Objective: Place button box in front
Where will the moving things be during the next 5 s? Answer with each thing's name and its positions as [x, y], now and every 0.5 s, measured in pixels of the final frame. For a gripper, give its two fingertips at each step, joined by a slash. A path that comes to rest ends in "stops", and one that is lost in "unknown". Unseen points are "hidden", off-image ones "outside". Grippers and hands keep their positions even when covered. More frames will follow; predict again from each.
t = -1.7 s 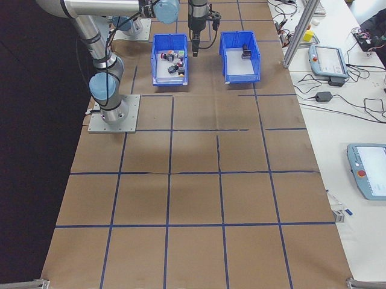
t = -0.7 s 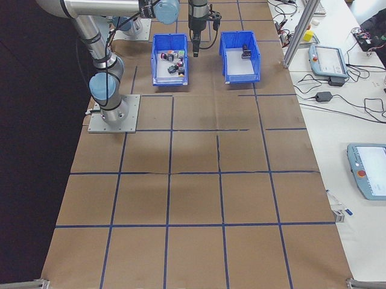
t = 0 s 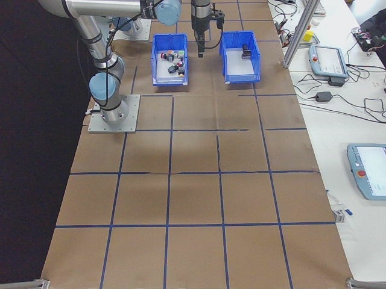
right gripper: [201, 57]/[198, 49] [216, 58]/[208, 48] [225, 54]/[213, 46] [230, 47]/[216, 42] [235, 40]/[218, 39] [237, 38]/[220, 39] [236, 42]/[220, 43] [235, 46]/[220, 46] [232, 48]/[223, 49] [229, 51]/[225, 51] [232, 52]/[229, 52]
left gripper: outside outside outside outside outside outside outside [139, 43]/[155, 42] [142, 47]/[157, 46] [145, 52]/[159, 50] [148, 53]/[158, 52]

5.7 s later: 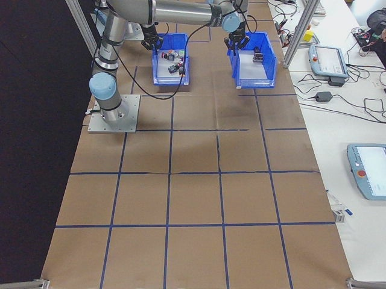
blue bin with colored buttons: [171, 59] [181, 52] [194, 45] [211, 40] [229, 36] [232, 43] [235, 50] [237, 56] [236, 58] stops
blue bin with black parts: [253, 60] [250, 67] [246, 75] [239, 84] [232, 94] [230, 96] [228, 98] [226, 99] [222, 99] [217, 98] [207, 94]
right gripper: [236, 54]/[233, 54] [233, 61]/[230, 61] [229, 68]/[226, 68] [221, 76]/[218, 76] [214, 84]/[211, 84] [212, 87]/[209, 87] [209, 89]/[206, 89] [207, 91]/[204, 91] [202, 91]/[199, 91] [198, 91]/[194, 91] [188, 86]/[185, 86]
left gripper: [153, 54]/[156, 54] [164, 44]/[167, 44] [176, 36]/[179, 36] [193, 32]/[196, 32] [210, 29]/[213, 29] [213, 37]/[216, 37] [216, 45]/[219, 45] [216, 48]/[221, 48] [206, 32]/[215, 32] [195, 16]/[210, 17] outside

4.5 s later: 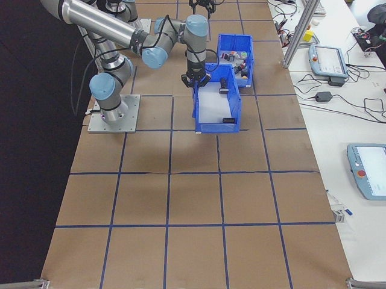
blue bin with black parts: [217, 98] [206, 93] [196, 88] [187, 83] [188, 76] [188, 69] [189, 62] [188, 65] [189, 66] stops
right gripper: [197, 91]/[194, 91] [188, 86]/[185, 86] [178, 80]/[175, 80] [171, 75]/[168, 75] [172, 68]/[169, 68] [173, 62]/[170, 62] [174, 56]/[171, 56] [175, 58]/[170, 58] [185, 57]/[175, 57] [196, 56]/[180, 57] [201, 57]/[188, 54]

